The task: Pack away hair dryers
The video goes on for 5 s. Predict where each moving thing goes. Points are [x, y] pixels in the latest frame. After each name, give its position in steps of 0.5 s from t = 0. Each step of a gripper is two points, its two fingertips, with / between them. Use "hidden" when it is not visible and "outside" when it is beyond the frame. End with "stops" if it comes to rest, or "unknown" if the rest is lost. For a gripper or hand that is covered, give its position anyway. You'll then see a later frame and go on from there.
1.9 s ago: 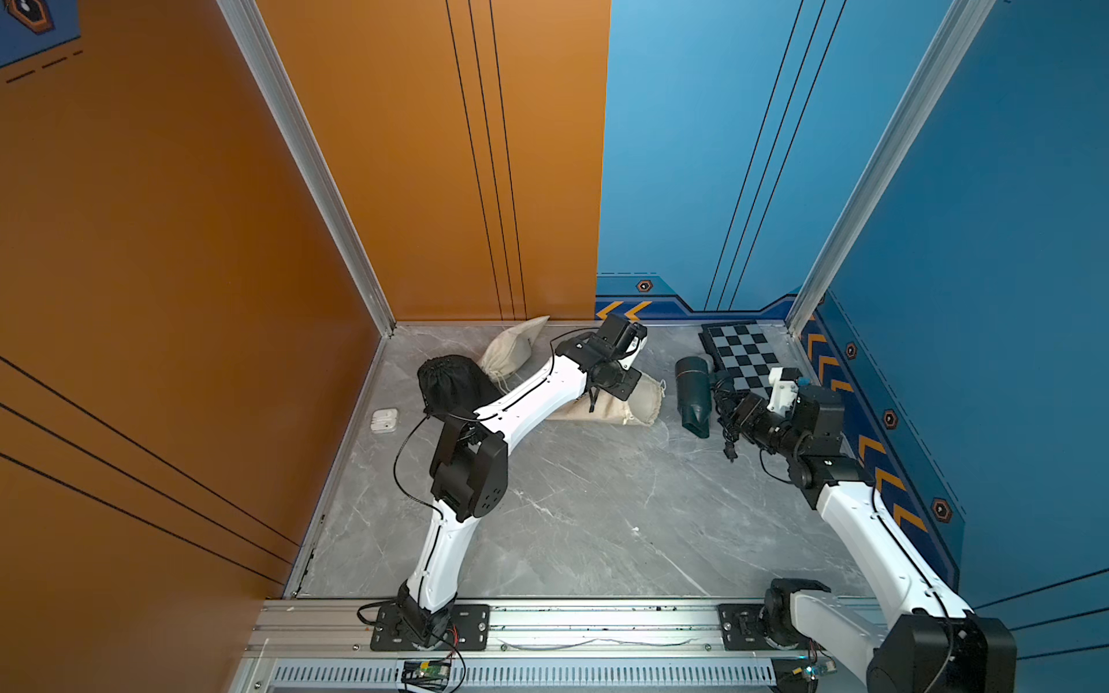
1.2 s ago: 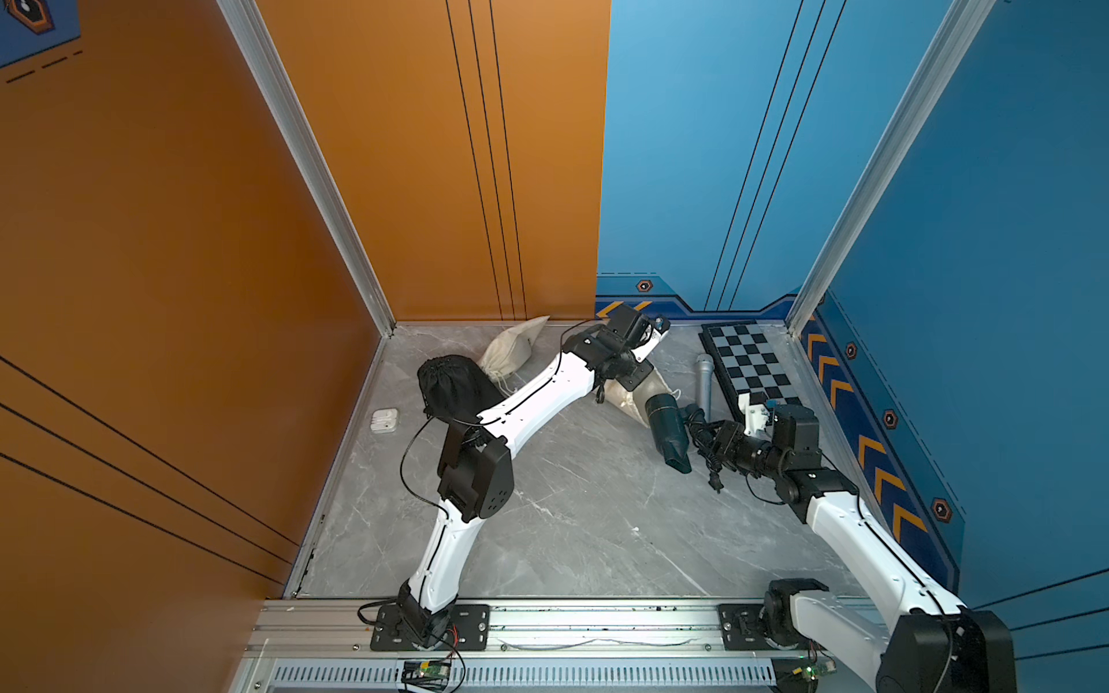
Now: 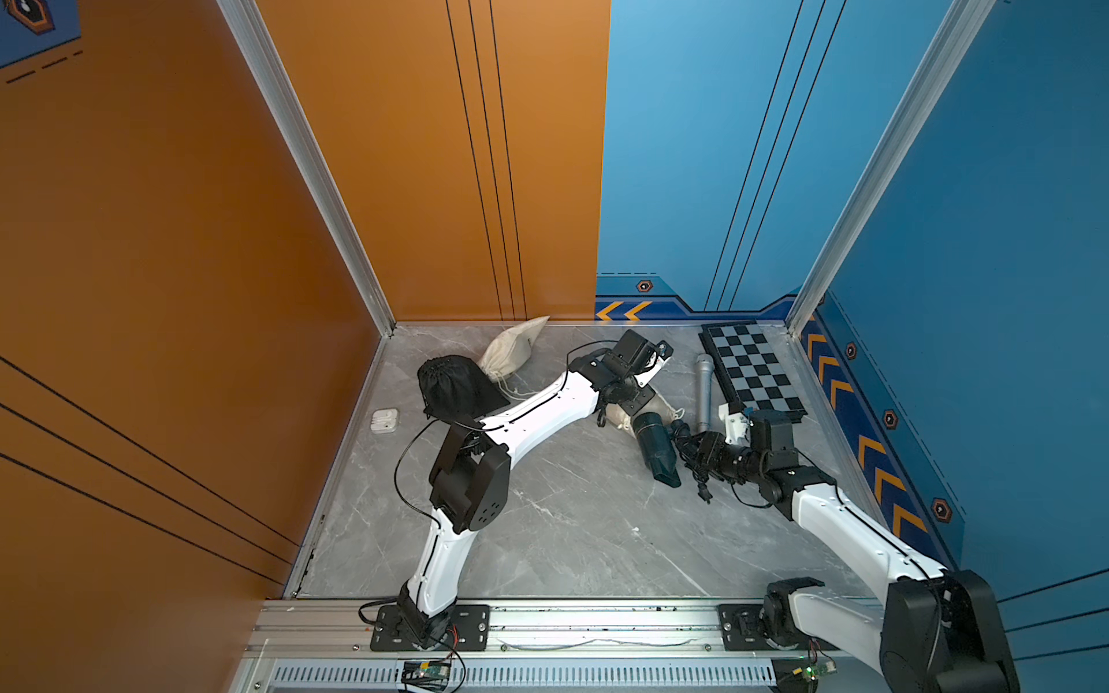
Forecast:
dark green hair dryer: [664, 447] [658, 444] [653, 435] [648, 431] [640, 440] [639, 433] [641, 425] [634, 420] [629, 419] [624, 423] [620, 428]
beige printed drawstring bag: [631, 402] [628, 406] [617, 404] [620, 411] [619, 415] [625, 415] [630, 408] [624, 408] [618, 413] [612, 419] [612, 421]
robot's left gripper: [638, 389]/[638, 389] [651, 398]/[651, 398] [651, 398]/[651, 399] [646, 407]/[646, 407] [650, 400]/[650, 400] [649, 407]/[650, 407] [655, 418]/[656, 419] [651, 412]/[651, 413] [638, 407]/[639, 407] [632, 403]/[632, 403] [626, 393]/[627, 393]
robot's right gripper: [678, 444]/[688, 452] [669, 441]/[680, 450] [664, 427]/[673, 436] [660, 421]/[669, 429] [647, 431]/[657, 439] [651, 422]/[660, 430] [657, 408]/[666, 418] [649, 404]/[659, 414] [641, 395]/[655, 413] [643, 398]/[662, 421] [662, 425]/[688, 437]

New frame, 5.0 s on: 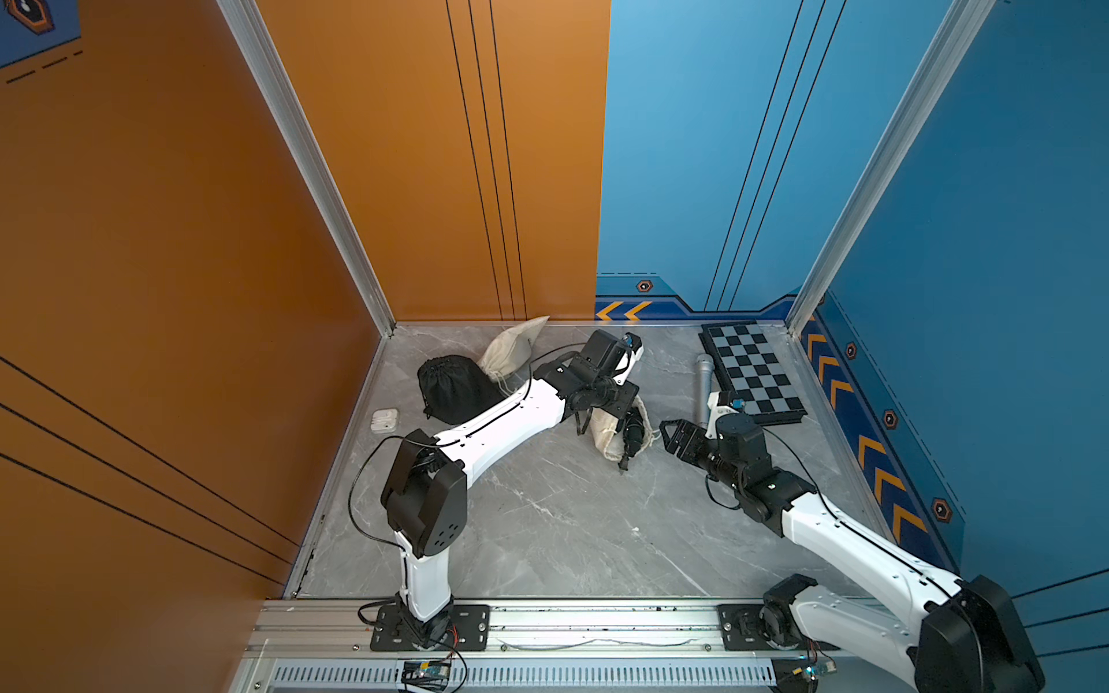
dark green hair dryer: [620, 428] [620, 428] [620, 426] [620, 426] [619, 425] [624, 408] [632, 387] [633, 393] [648, 379] stops
beige printed drawstring bag: [612, 421] [612, 421] [610, 419] [610, 419] [610, 417] [614, 403] [626, 387] [640, 392] [657, 386] stops
robot's left gripper: [626, 393]/[627, 393] [627, 393]/[627, 394] [625, 392]/[625, 392] [624, 391]/[624, 391] [624, 392]/[625, 392] [616, 384]/[616, 384] [607, 344]/[607, 345] [600, 363]/[608, 365] [565, 370]/[587, 373] [575, 371]/[593, 370] [587, 379]/[605, 378]
robot's right gripper: [662, 425]/[688, 437] [653, 429]/[676, 435] [645, 419]/[666, 424] [638, 425]/[660, 426] [635, 421]/[654, 423] [643, 402]/[644, 402] [654, 353]/[654, 353] [657, 362]/[658, 362] [660, 346]/[661, 347] stops

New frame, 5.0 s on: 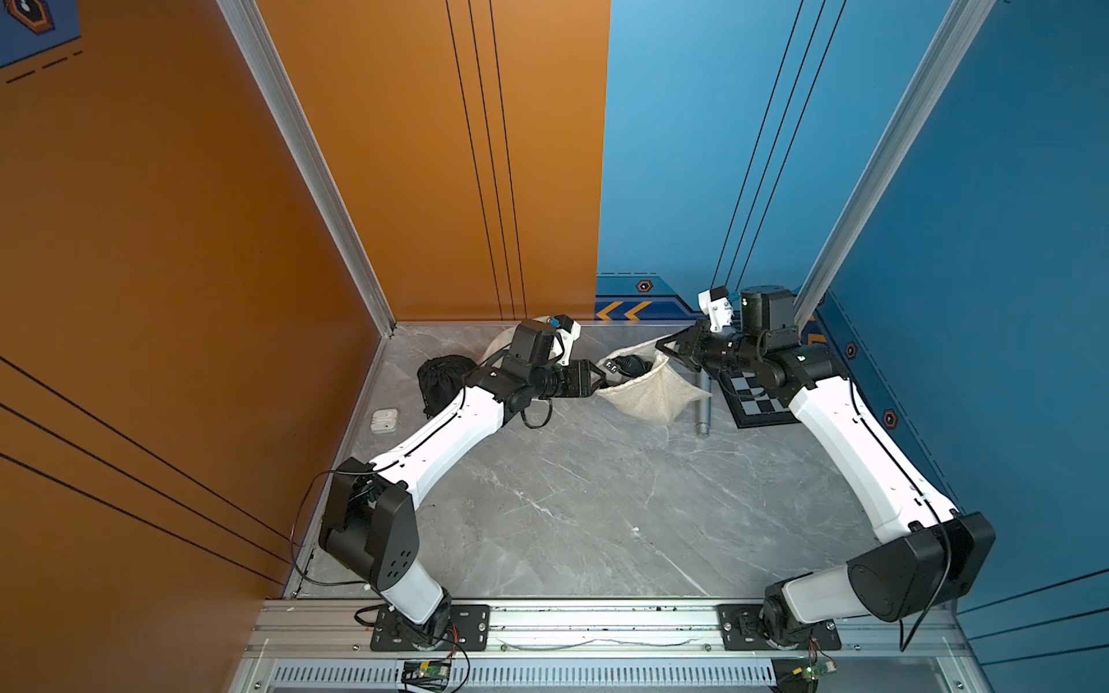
dark green hair dryer: [643, 378] [629, 370] [621, 383] [634, 382] [622, 371] [617, 362] [614, 352] [612, 355] [612, 375] [610, 405] [608, 419]
beige printed drawstring bag: [652, 383] [632, 375] [619, 386] [635, 388] [621, 373] [616, 363] [612, 354] [608, 358] [610, 376] [607, 402] [608, 411]
robot's left gripper: [587, 378]/[604, 377] [596, 354]/[596, 354] [591, 353]/[591, 353] [577, 359]/[578, 359] [590, 345]/[591, 345] [576, 334]/[577, 334] [575, 328]/[576, 328] [573, 341]/[574, 341] [571, 366]/[572, 366] [569, 419]/[570, 419] [562, 436]/[579, 432]
robot's right gripper: [658, 345]/[658, 345] [663, 347]/[664, 347] [652, 369]/[653, 369] [647, 352]/[647, 353] [671, 345]/[672, 346] [657, 337]/[658, 337] [647, 314]/[647, 314] [643, 334]/[644, 334] [641, 374]/[642, 375] [637, 426]/[639, 426] [637, 449]/[653, 449]

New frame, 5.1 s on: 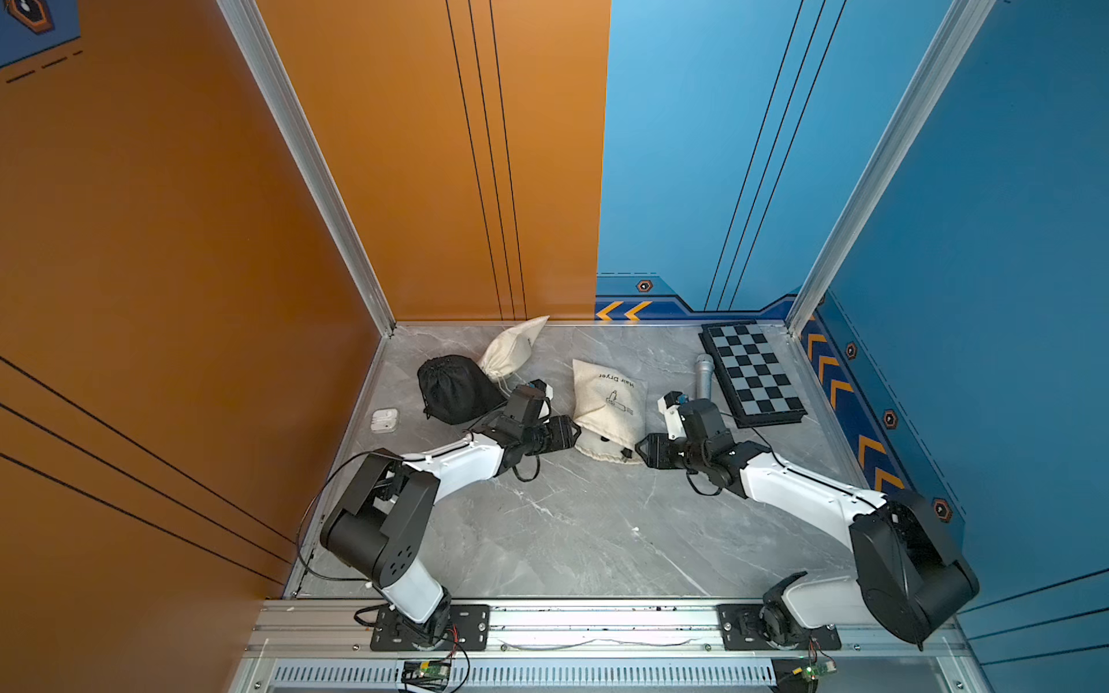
robot's left gripper: [559, 436]/[580, 431] [541, 429]/[566, 420] [538, 458]/[550, 450] [543, 448]/[554, 437] [549, 445]/[556, 430] [556, 448]/[562, 435] [555, 443]/[559, 435] stops
robot's right gripper: [636, 448]/[655, 448] [654, 441]/[674, 449] [662, 447]/[680, 458] [662, 449]/[680, 460] stops

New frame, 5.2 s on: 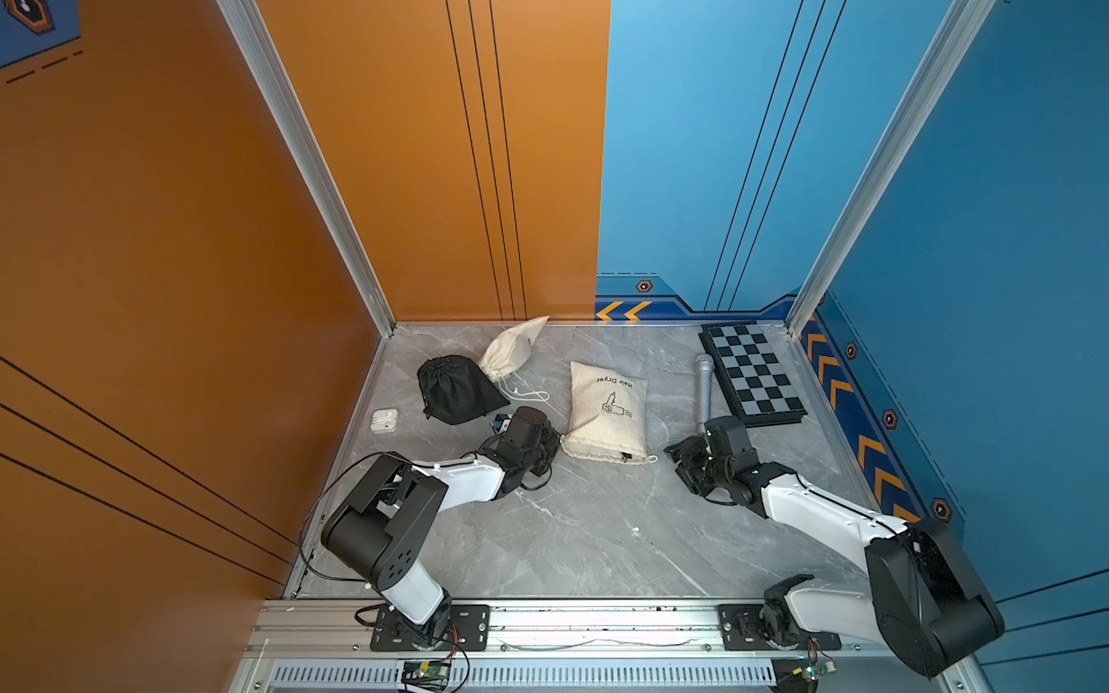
dark green hair dryer: [608, 423] [608, 423] [608, 423] [608, 423] [610, 419] [613, 395] [611, 381] hidden hidden hidden hidden
beige printed drawstring bag: [607, 414] [607, 414] [607, 414] [607, 414] [607, 411] [609, 389] [608, 378] [609, 384] [633, 371] [637, 368] [612, 345]
robot's left gripper: [558, 438]/[559, 438] [560, 437]/[561, 437] [561, 436]/[561, 436] [561, 435]/[562, 434] [563, 433]/[563, 433] [543, 391]/[543, 391] [517, 372]/[518, 371] [515, 317]/[516, 317] [573, 295]/[574, 295] [549, 304]/[550, 303] [501, 272]/[502, 272]
robot's right gripper: [666, 450]/[677, 469] [656, 446]/[660, 464] [653, 449]/[656, 464] [650, 448]/[652, 460] [651, 456]/[652, 457] [691, 408]/[691, 408] [719, 388]/[719, 389] [729, 325]/[730, 326] [682, 276]/[683, 276] [690, 248]/[691, 249] [765, 266]/[766, 267]

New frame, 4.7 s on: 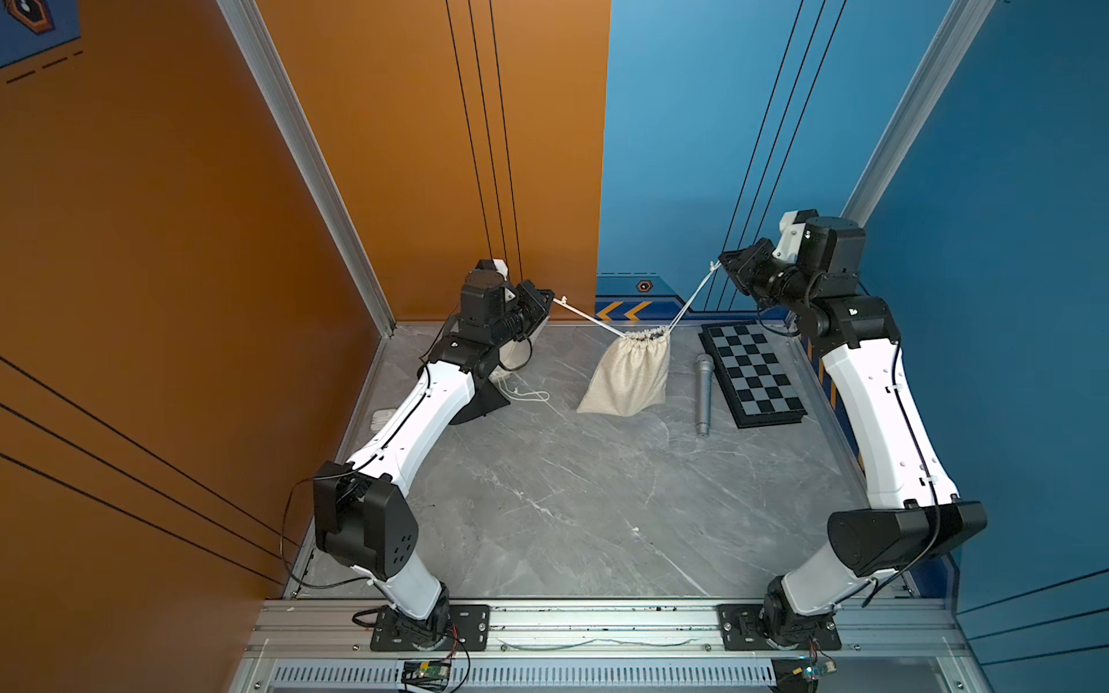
beige printed drawstring bag: [629, 374] [601, 326] [603, 315] [607, 317] [608, 322] [609, 319] [610, 321] [610, 335] [607, 353] [604, 363] [603, 366]
robot's left gripper: [551, 293]/[551, 293] [487, 276]/[487, 276] [482, 277]/[482, 277] [504, 255]/[504, 255] [520, 246]/[520, 245] [525, 271]/[525, 271] [521, 285]/[521, 285] [521, 295]/[522, 294] [528, 314]/[528, 313] [534, 343]/[539, 337] [504, 323]/[538, 308]
robot's right gripper: [724, 256]/[724, 256] [758, 274]/[759, 275] [754, 274]/[755, 275] [743, 249]/[743, 250] [731, 248]/[732, 248] [719, 257]/[719, 257] [707, 301]/[707, 301] [704, 314]/[704, 315] [694, 341]/[694, 341] [677, 361]/[682, 365] [676, 339]/[708, 353]

